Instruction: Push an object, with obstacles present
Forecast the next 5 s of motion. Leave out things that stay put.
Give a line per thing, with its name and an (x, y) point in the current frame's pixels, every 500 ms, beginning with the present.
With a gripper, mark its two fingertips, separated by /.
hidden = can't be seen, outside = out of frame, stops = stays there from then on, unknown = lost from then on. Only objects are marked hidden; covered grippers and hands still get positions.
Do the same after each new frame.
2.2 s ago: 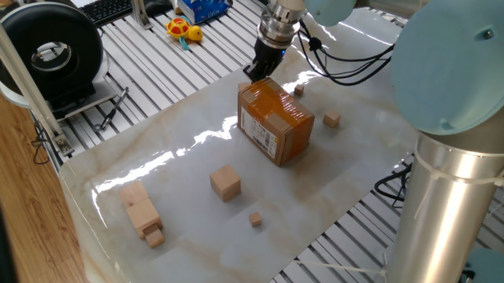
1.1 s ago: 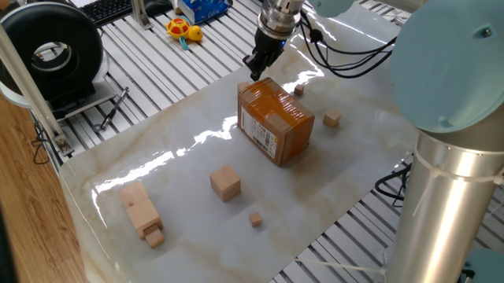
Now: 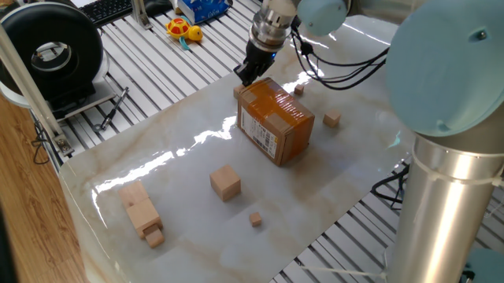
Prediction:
small wooden cube: (241, 93) (238, 95) (235, 97) (229, 101) (223, 105) (215, 110) (207, 115) (202, 119) (197, 123) (192, 127) (184, 133)
gripper: (244, 88)/(245, 88) (238, 92)/(239, 92) (240, 91)/(240, 90) (231, 97)/(232, 97) (227, 99)/(228, 98) (218, 106)/(218, 106) (214, 108)/(214, 108) (210, 110)/(211, 109) (202, 116)/(202, 116) (200, 119)/(201, 119) (190, 128)/(190, 128)

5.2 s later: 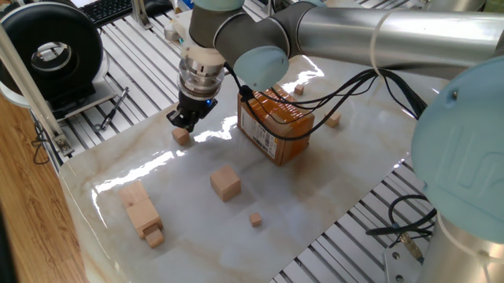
gripper: (188, 129)/(188, 129) (186, 129)/(186, 129) (183, 123)/(184, 123) (177, 118)/(178, 118) (176, 117)/(177, 116) (170, 119)/(171, 118) (166, 119)/(167, 119) (165, 119)/(166, 119) (164, 119)/(165, 119) (167, 123)/(167, 123) (173, 129)/(173, 128)

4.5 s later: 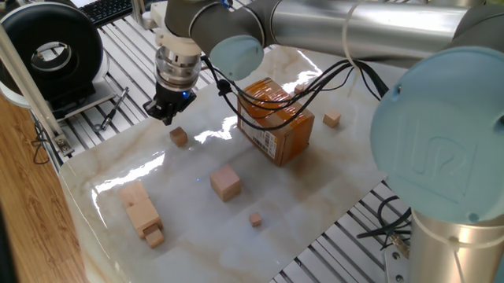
small wooden cube: (179, 137) (180, 138) (188, 146) (190, 147) (191, 148) (191, 148) (193, 149) (196, 152) stops
taped cardboard box: (276, 121) (277, 122) (281, 128) stops
gripper: (166, 122)/(167, 122) (171, 128)/(172, 127) (182, 136)/(183, 136) (187, 136)/(187, 136) (180, 128)/(181, 128) (177, 131)/(177, 131) (180, 139)/(181, 139) (189, 144)/(189, 144) (190, 144)/(191, 144) (191, 134)/(192, 134) (195, 122)/(195, 122)

